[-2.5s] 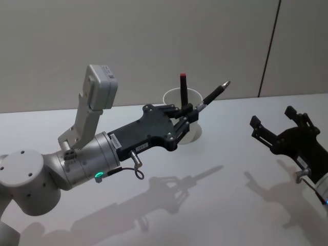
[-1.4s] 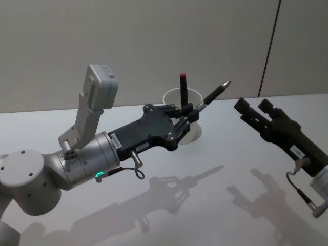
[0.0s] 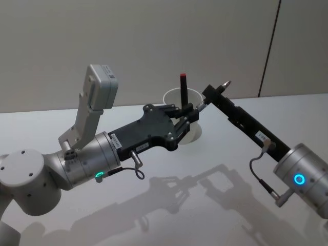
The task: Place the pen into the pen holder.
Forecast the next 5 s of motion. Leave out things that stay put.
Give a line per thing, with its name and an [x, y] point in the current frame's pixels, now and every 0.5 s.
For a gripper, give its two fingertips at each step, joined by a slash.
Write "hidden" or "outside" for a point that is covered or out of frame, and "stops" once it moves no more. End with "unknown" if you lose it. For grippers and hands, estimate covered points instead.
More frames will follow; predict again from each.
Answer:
robot's right gripper: [207, 88]/[224, 99] [201, 87]/[219, 99] [196, 84]/[214, 96] [194, 84]/[212, 96] [195, 86]/[213, 98] [196, 84]/[213, 96] [196, 82]/[213, 94] [196, 83]/[211, 94] [200, 86]/[208, 91] [204, 89]/[206, 91] [204, 89]/[207, 91]

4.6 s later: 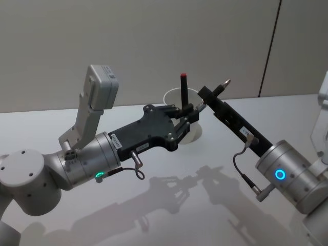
black pen with silver tip: [202, 106] [202, 107] [202, 107] [208, 106] [231, 91] [247, 73] [247, 55] [233, 56] [219, 56] [207, 58] [200, 62]
robot's left gripper: [193, 109]/[196, 113] [190, 104]/[202, 117] [185, 98]/[208, 124] stops
robot's right gripper: [204, 89]/[206, 91] [204, 89]/[207, 91] [204, 89]/[207, 91] [212, 87]/[215, 89] [238, 77]/[242, 77] [255, 51]/[259, 51] [252, 34]/[255, 35] [236, 32]/[239, 32] [220, 36]/[223, 36] [205, 41]/[208, 40] [199, 44]/[203, 44]

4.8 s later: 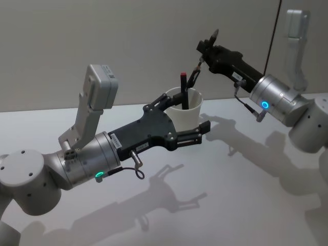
black pen with silver tip: [201, 61] [199, 63] [199, 64] [198, 65] [197, 65] [192, 69] [189, 76] [185, 78] [187, 89] [194, 105] [193, 109]
robot's right gripper: [200, 43]/[204, 43] [198, 46]/[201, 45] [198, 46]/[201, 46] [198, 47]/[201, 46] [196, 47]/[199, 46] [189, 51]/[192, 50] [186, 59]/[189, 57] [181, 61]/[184, 59] [176, 61]/[179, 58] [168, 63]/[180, 53] [164, 68]/[184, 50]

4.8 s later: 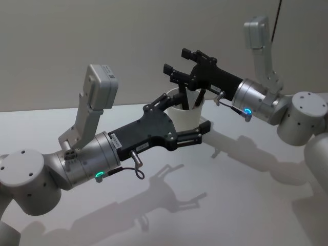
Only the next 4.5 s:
robot's left gripper: [184, 97]/[209, 125] [184, 97]/[209, 125] [184, 97]/[209, 125] [184, 97]/[209, 125] [184, 97]/[209, 125] [184, 97]/[209, 125] [181, 96]/[206, 123] [167, 93]/[196, 115] [152, 89]/[183, 109] [138, 87]/[170, 104]
robot's right gripper: [165, 66]/[183, 51] [165, 64]/[187, 46] [180, 46]/[205, 30] [203, 33]/[231, 19] [224, 28]/[255, 17] [242, 32]/[277, 22] [245, 39]/[280, 29] [248, 66]/[282, 56] [250, 92]/[285, 82] [252, 113]/[287, 102]

